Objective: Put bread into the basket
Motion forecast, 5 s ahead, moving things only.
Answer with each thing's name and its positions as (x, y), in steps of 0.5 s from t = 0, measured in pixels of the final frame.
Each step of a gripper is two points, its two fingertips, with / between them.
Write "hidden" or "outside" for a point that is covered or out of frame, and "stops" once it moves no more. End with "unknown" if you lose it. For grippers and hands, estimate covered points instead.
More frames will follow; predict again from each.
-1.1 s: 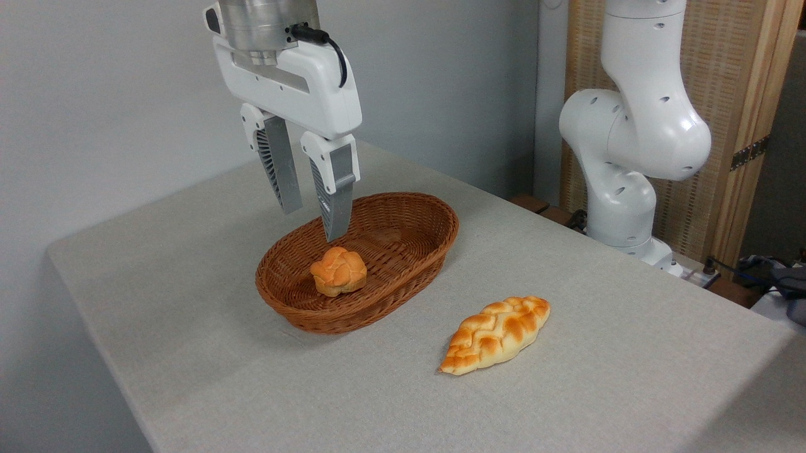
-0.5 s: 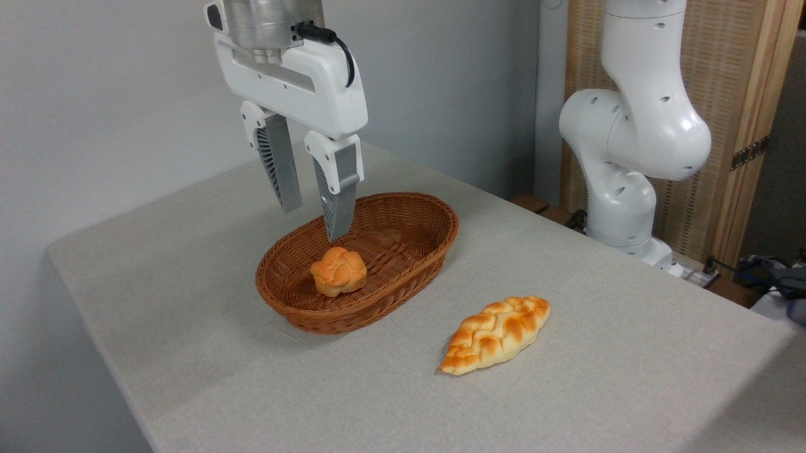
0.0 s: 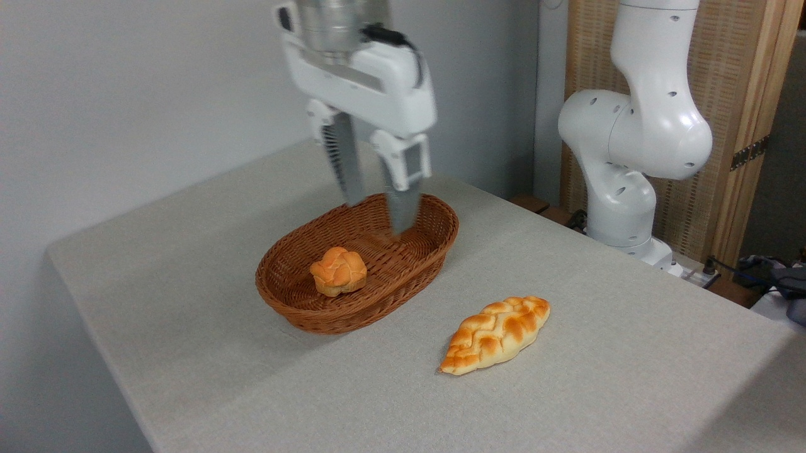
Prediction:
long braided bread: (496, 335) (496, 335) (496, 335) (496, 335) (496, 336) (496, 337) (496, 339) (469, 296) (406, 226) (352, 210) (356, 224)
robot gripper: (355, 205)/(402, 233) (431, 249)/(479, 278) (459, 279)/(506, 309) (468, 296)/(514, 327) (475, 309)/(520, 342) (482, 323)/(526, 357) (483, 327)/(518, 357) (462, 288)/(489, 310) (402, 219)/(426, 237) (350, 205)/(366, 224) (351, 217)/(366, 237)

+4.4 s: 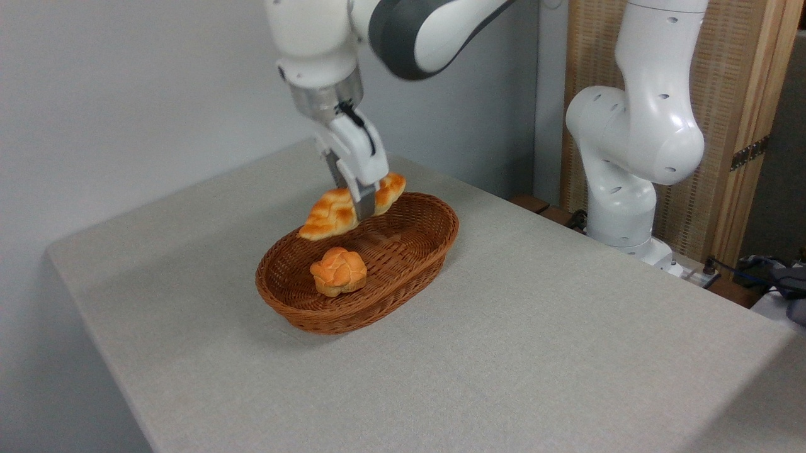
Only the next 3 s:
long braided bread: (351, 208) (355, 221) (359, 235) (361, 245) stops
robot gripper: (350, 203)/(366, 221) (351, 214)/(366, 234) (351, 226)/(366, 247) (348, 232)/(364, 254) (330, 214)/(354, 238) (313, 197)/(344, 223) (298, 182)/(336, 210)

